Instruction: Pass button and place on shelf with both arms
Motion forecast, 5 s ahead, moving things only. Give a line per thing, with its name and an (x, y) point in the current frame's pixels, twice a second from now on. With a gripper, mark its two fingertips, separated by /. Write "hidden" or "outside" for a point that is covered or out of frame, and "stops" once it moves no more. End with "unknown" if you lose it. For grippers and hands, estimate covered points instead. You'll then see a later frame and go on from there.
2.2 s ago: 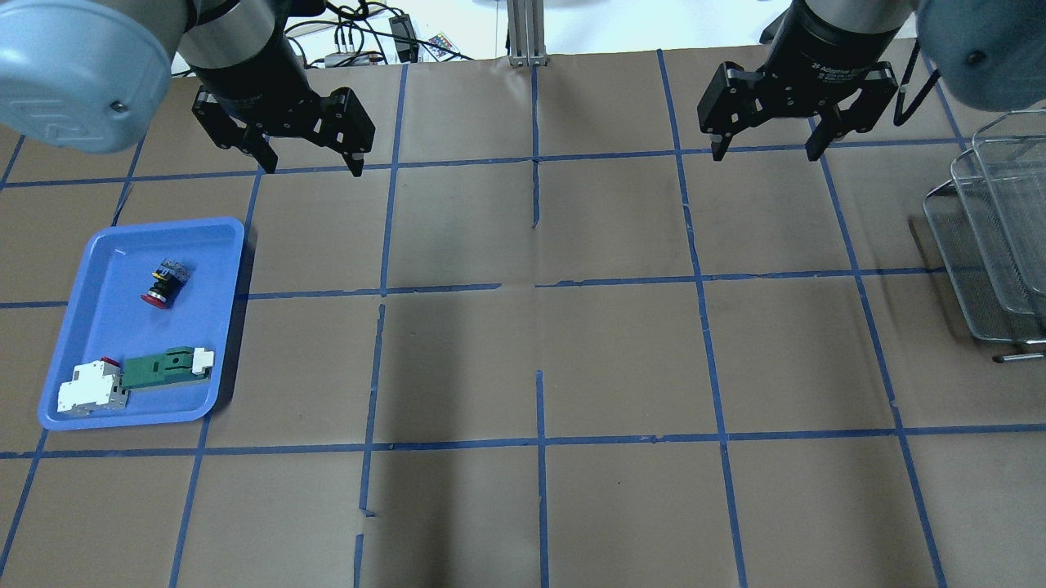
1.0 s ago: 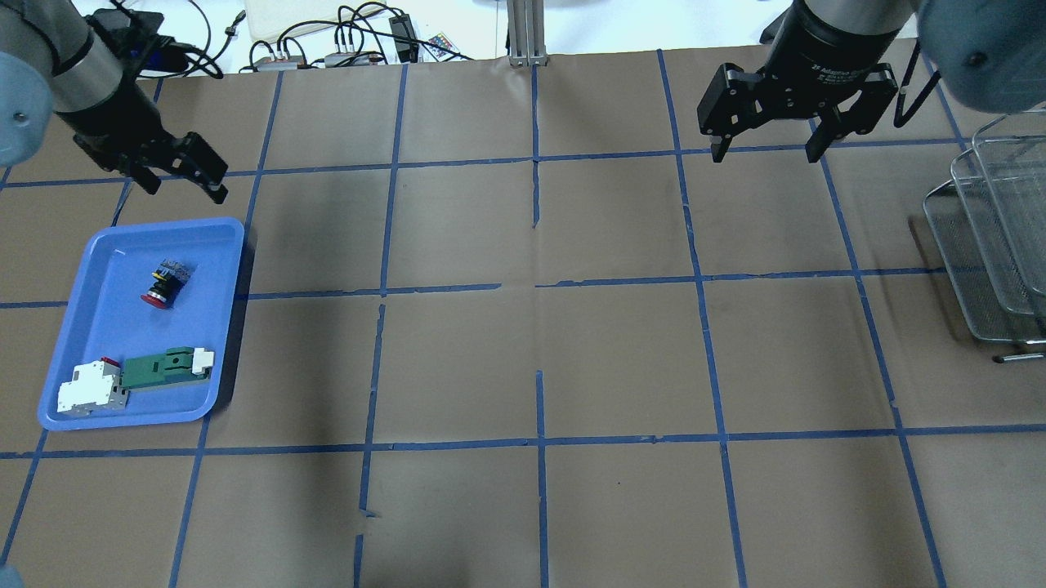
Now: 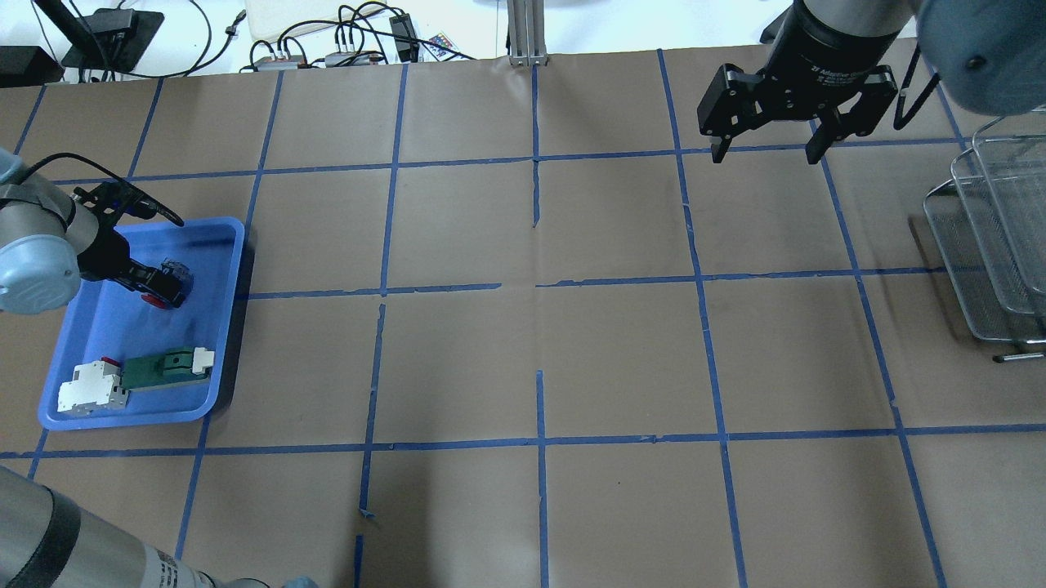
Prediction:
red push button: (163, 284) (163, 284) (169, 259) (204, 222) (339, 182) (478, 168) (595, 171) (661, 165) (680, 155) (686, 144) (691, 146)
robot's left gripper: (138, 287)/(180, 301) (150, 287)/(180, 298) (158, 268)/(171, 278) (203, 215)/(213, 230) (346, 177)/(352, 195) (494, 153)/(499, 173) (595, 171)/(598, 195) (658, 163)/(661, 190) (675, 156)/(680, 182) (679, 146)/(686, 172) (684, 148)/(690, 175)
robot's right gripper: (719, 156)/(806, 157) (719, 157)/(806, 158) (721, 155)/(808, 156) (742, 146)/(828, 143) (787, 131)/(855, 116) (743, 124)/(792, 103) (753, 157)/(776, 106) (770, 182)/(763, 108) (781, 202)/(759, 118) (749, 206)/(733, 121) (743, 200)/(731, 113)

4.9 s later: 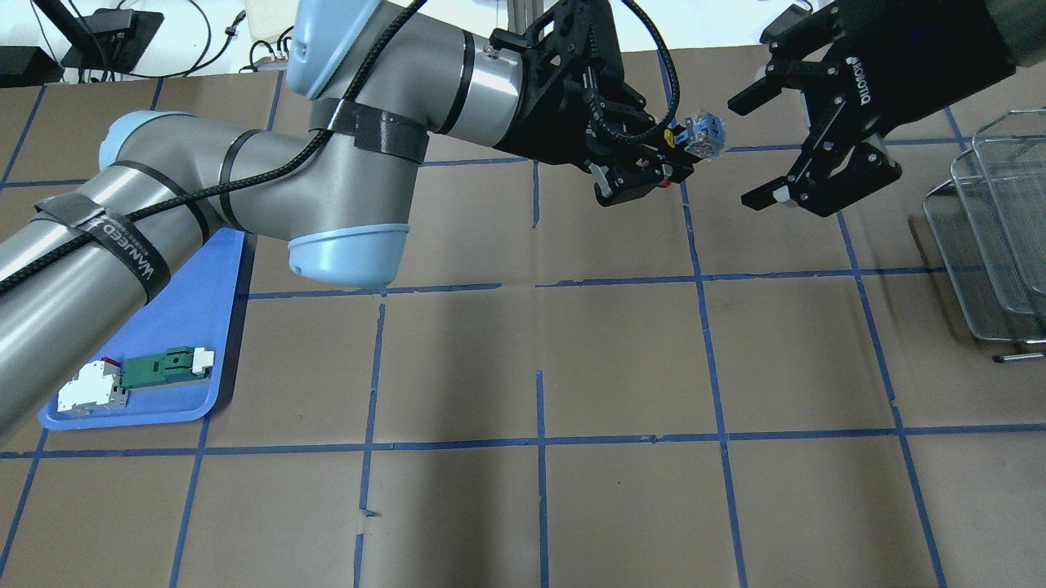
red push button: (690, 145) (703, 148) (706, 155) (706, 157) (703, 160) (701, 158) (700, 157) (708, 159) (809, 161) (962, 149) (1019, 176)
robot's left gripper: (683, 148)/(689, 174) (695, 149)/(701, 177) (697, 157)/(704, 185) (697, 157)/(704, 186) (695, 161)/(702, 191) (695, 162)/(702, 192) (694, 155)/(702, 190) (665, 124)/(686, 207) (555, 132)/(588, 201) (394, 168)/(434, 221) (300, 181)/(349, 222)
robot's right gripper: (744, 201)/(732, 114) (736, 199)/(725, 112) (734, 199)/(725, 112) (726, 196)/(721, 116) (721, 192)/(717, 118) (710, 171)/(708, 139) (710, 171)/(709, 139) (717, 167)/(715, 135) (818, 165)/(817, 137) (1004, 150)/(1004, 126) outside

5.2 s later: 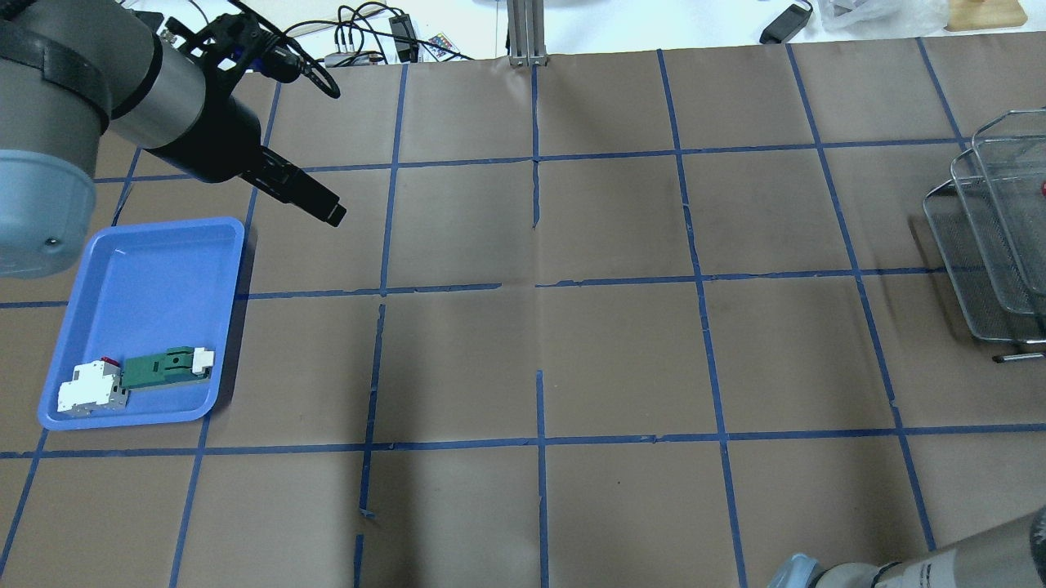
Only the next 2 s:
robot's left gripper: (283, 187)/(339, 218) (242, 213)/(310, 231) (240, 236)/(313, 242) (231, 238)/(308, 233) (221, 237)/(300, 230)
robot's right gripper: outside outside outside (875, 190)/(902, 136) (749, 172)/(809, 129)

